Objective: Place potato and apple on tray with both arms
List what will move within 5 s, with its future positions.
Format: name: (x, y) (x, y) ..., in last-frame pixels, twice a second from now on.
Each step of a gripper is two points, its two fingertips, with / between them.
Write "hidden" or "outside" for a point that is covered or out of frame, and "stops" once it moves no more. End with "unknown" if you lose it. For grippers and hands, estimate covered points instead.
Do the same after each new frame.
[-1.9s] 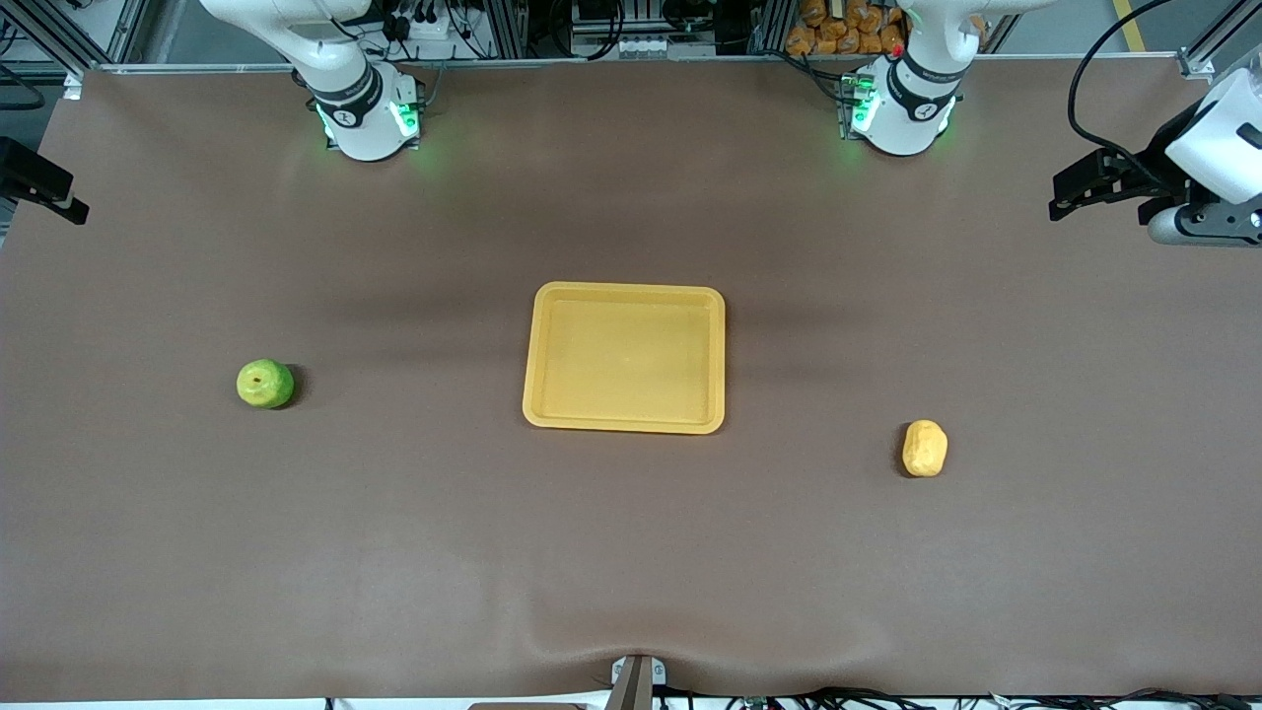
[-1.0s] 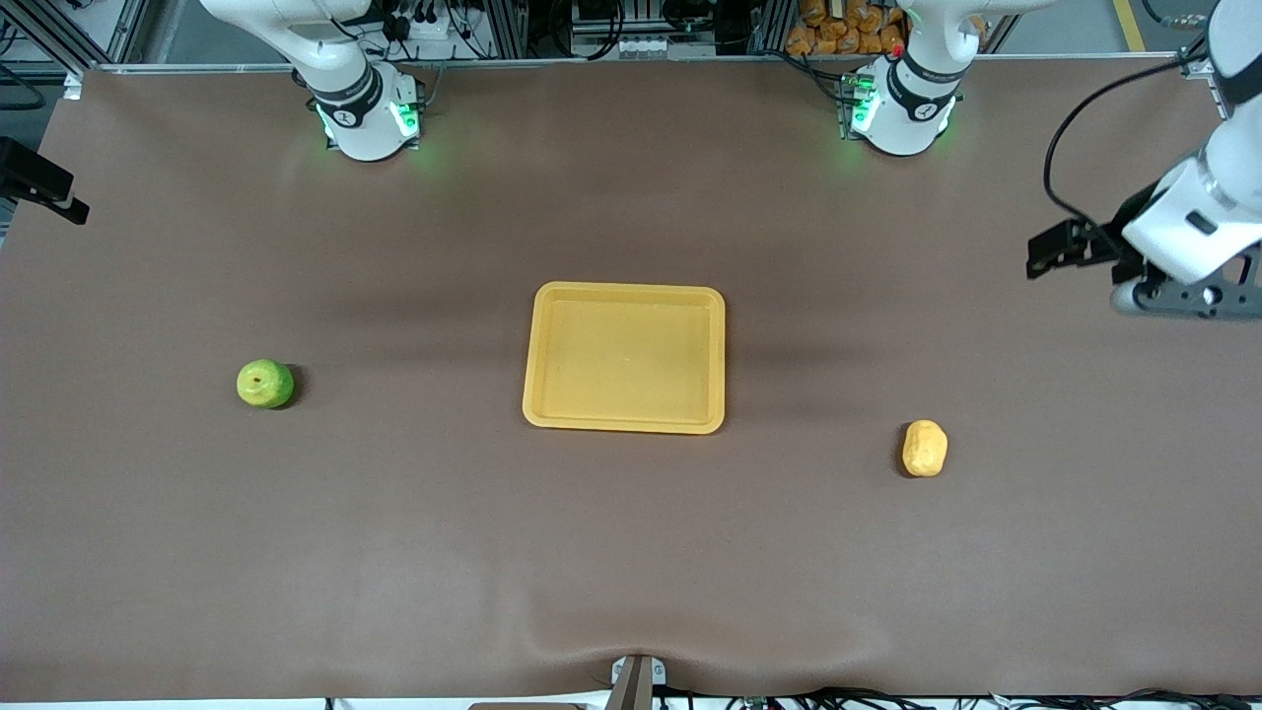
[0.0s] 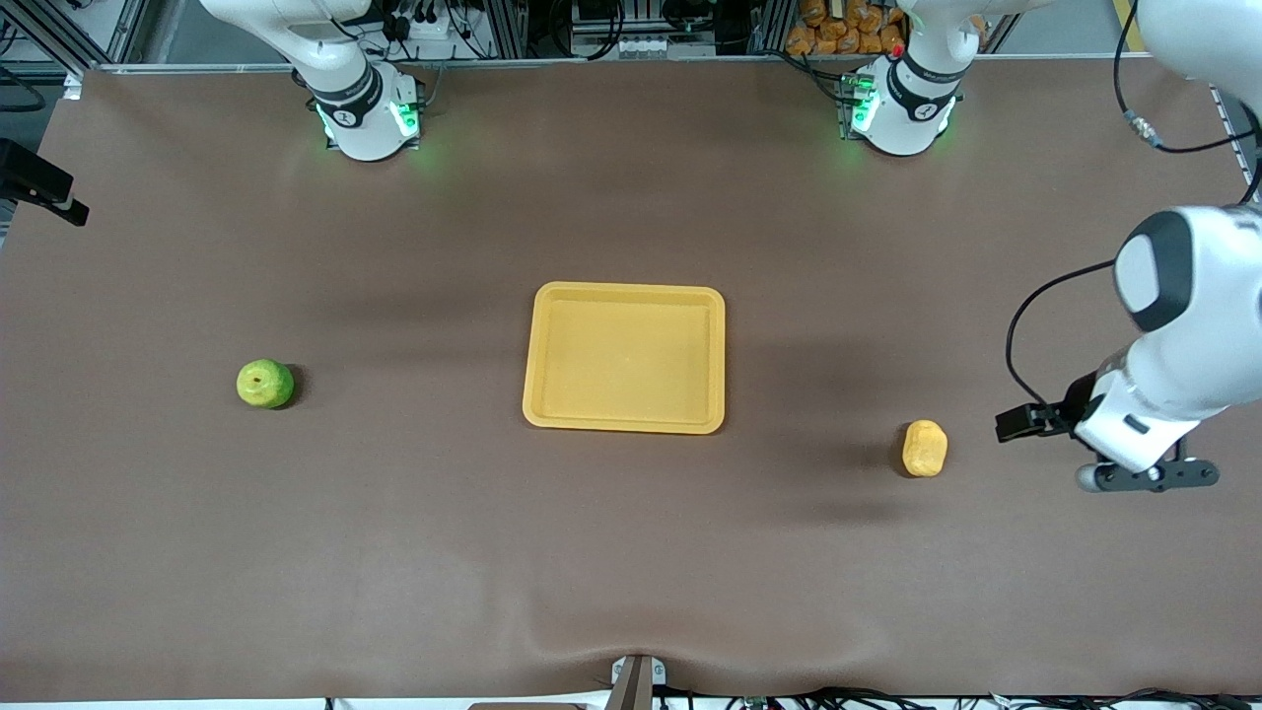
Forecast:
robot's left gripper: (1005, 441)/(1072, 437) (969, 451)/(1031, 448) (940, 457)/(996, 453) (905, 447)/(960, 449) (906, 457)/(939, 458) (898, 459)/(932, 457) (791, 408)/(826, 403) (656, 355)/(688, 351) (660, 350)/(690, 348) (675, 344)/(703, 341) (672, 347)/(713, 343)
robot's right gripper: outside/(84, 219) outside/(78, 231) (1, 242)/(87, 243) (25, 265)/(106, 266) (31, 271)/(111, 273) (57, 294)/(134, 296) (82, 318)/(155, 320) (111, 350)/(180, 351) (146, 375)/(209, 377) (186, 404)/(242, 408) (208, 400)/(260, 405)

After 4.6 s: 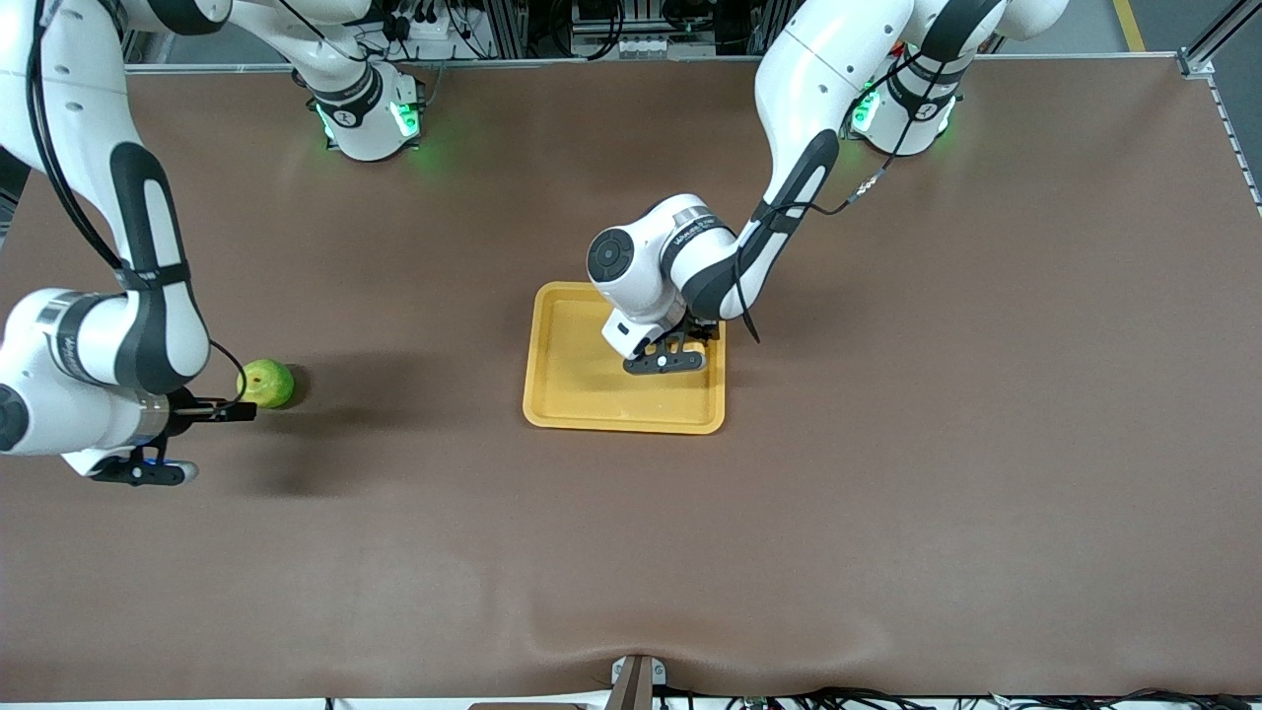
green apple: (264, 383) (261, 381) (257, 380) (257, 380) (280, 388) (303, 397) (358, 393) (443, 380) (496, 373) (520, 371) (544, 368)
robot's left gripper: (677, 344)/(705, 342) (671, 347)/(717, 341) (687, 358)/(742, 349) (837, 408)/(905, 394) (967, 425)/(1040, 419) (1004, 368)/(1076, 368) (1041, 297)/(1124, 301) (1048, 268)/(1132, 277) stops
robot's right gripper: (192, 405)/(248, 409) (213, 397)/(264, 402) (230, 385)/(278, 391) (232, 379)/(273, 384) (224, 390)/(270, 391) (259, 400)/(307, 400) (328, 399)/(377, 402) (414, 383)/(463, 389) (502, 365)/(549, 375) (533, 359)/(577, 369) (533, 357)/(575, 368)

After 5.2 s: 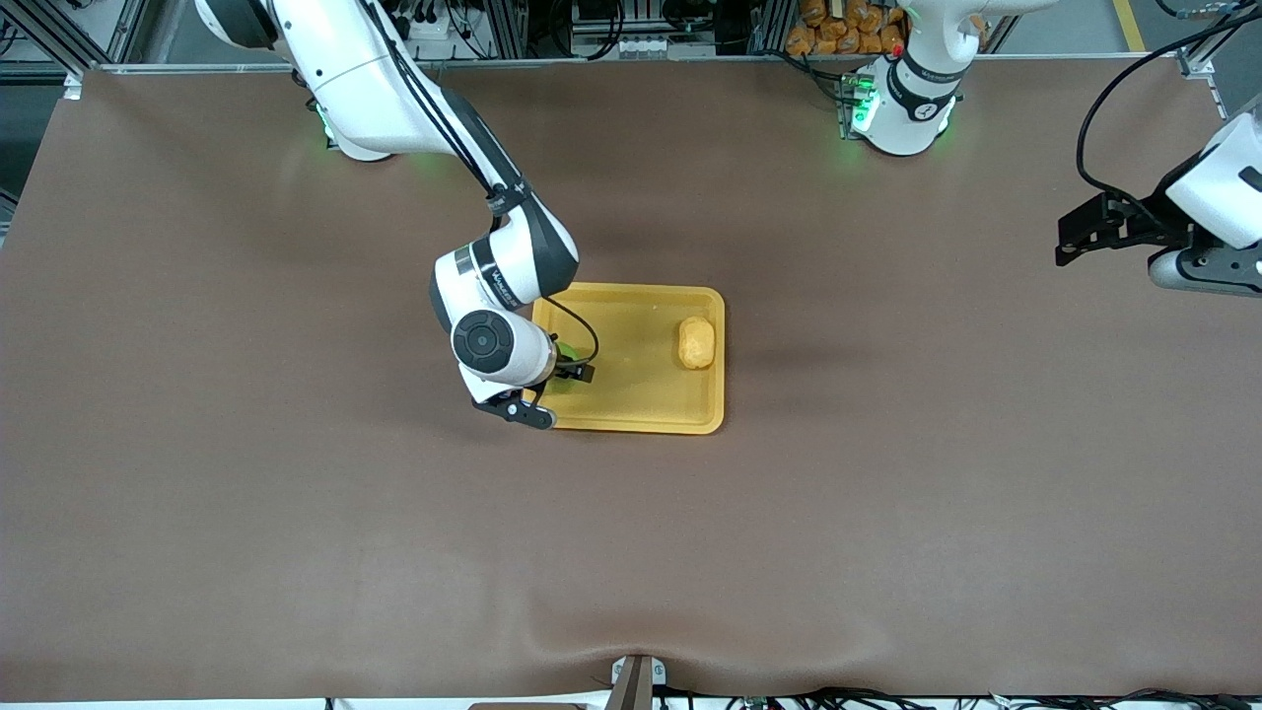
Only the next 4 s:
robot's left gripper: (1063, 267)/(1150, 275) (1073, 238)/(1161, 239) stops
robot's right gripper: (530, 357)/(578, 371) (533, 375)/(586, 389) (427, 403)/(484, 426) (315, 404)/(376, 431) (185, 375)/(252, 395) (54, 313)/(126, 331) outside/(58, 269) (20, 230)/(97, 243) outside/(81, 241)

